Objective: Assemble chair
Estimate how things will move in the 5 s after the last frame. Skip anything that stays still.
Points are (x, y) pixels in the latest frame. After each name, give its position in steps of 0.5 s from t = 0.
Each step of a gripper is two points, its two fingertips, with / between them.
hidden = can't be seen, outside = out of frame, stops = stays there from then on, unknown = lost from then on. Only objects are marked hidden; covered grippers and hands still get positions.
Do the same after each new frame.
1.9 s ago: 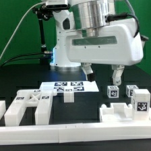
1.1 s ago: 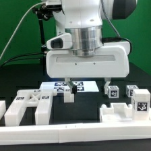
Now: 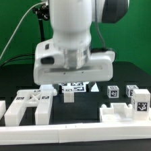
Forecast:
white chair leg: (69, 95) (69, 95) (69, 95) (69, 95) (70, 95) (71, 95) (76, 86) (83, 78) (92, 77) (99, 79) (107, 85)
gripper: (63, 93)/(86, 91) (61, 92)/(83, 91) (61, 94)/(83, 93) (61, 94)/(83, 94) (61, 95)/(81, 96) (66, 96)/(76, 96) (74, 86)/(84, 87) (75, 84)/(86, 84) (87, 72)/(99, 72) (93, 78)/(107, 78) (100, 75)/(114, 74)

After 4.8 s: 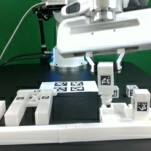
white chair leg: (106, 82) (109, 89) (110, 94) (110, 98) (106, 102) (105, 103) stops
white chair seat with attached leg: (126, 112) (126, 112) (126, 112) (126, 112) (124, 112) (122, 111) (120, 111) stops
gripper: (99, 74)/(113, 72) (100, 77)/(114, 76) (106, 87)/(120, 87) (104, 89)/(118, 88) (100, 92)/(114, 91) (100, 94)/(113, 94) (95, 95)/(119, 95) (92, 95)/(122, 95) (89, 89)/(120, 88) (94, 91)/(124, 90) (93, 95)/(118, 95)

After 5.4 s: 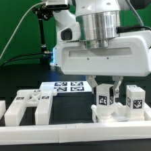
white chair leg: (105, 103) (108, 104) (112, 104) (112, 104) (112, 103) (113, 104) (113, 104) (112, 105) (111, 105) stops
white chair seat with attached leg: (120, 111) (124, 112) (128, 112) stops
gripper: (100, 95)/(112, 95) (107, 96)/(113, 99) (107, 95)/(115, 100) (98, 94)/(124, 98) (99, 99)/(130, 98) (107, 98)/(121, 99) (110, 98)/(118, 101) (114, 98)/(116, 102) (104, 97)/(127, 101) (101, 98)/(128, 101) (110, 99)/(119, 101)

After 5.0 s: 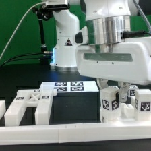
gripper: (110, 99)/(119, 101) (117, 99)/(117, 102) (115, 98)/(123, 101) (105, 99)/(129, 102) (105, 99)/(127, 99) (104, 99)/(116, 101) (103, 99)/(107, 102) (99, 98)/(120, 102) (97, 100)/(125, 102) (106, 100)/(125, 101) (107, 99)/(118, 102)

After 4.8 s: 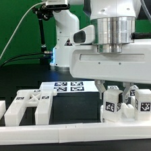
gripper: (108, 100)/(121, 102) (115, 98)/(119, 102) (109, 98)/(121, 103) (98, 100)/(125, 103) (104, 101)/(118, 103) (108, 99)/(111, 103) (113, 101)/(110, 105) (112, 99)/(122, 106) (107, 100)/(130, 105) (99, 102)/(122, 105) (106, 102)/(114, 105)

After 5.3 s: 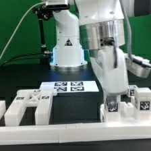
white chair leg: (112, 107) (108, 107) stops
gripper: (111, 101)/(112, 106) (109, 100)/(107, 105) (110, 89)/(108, 97) (109, 85)/(109, 92) (113, 80)/(127, 84) (111, 80)/(133, 84) (93, 89)/(119, 90) (84, 94)/(112, 95) (87, 113)/(114, 114) (93, 115)/(116, 116) (101, 116)/(102, 116)

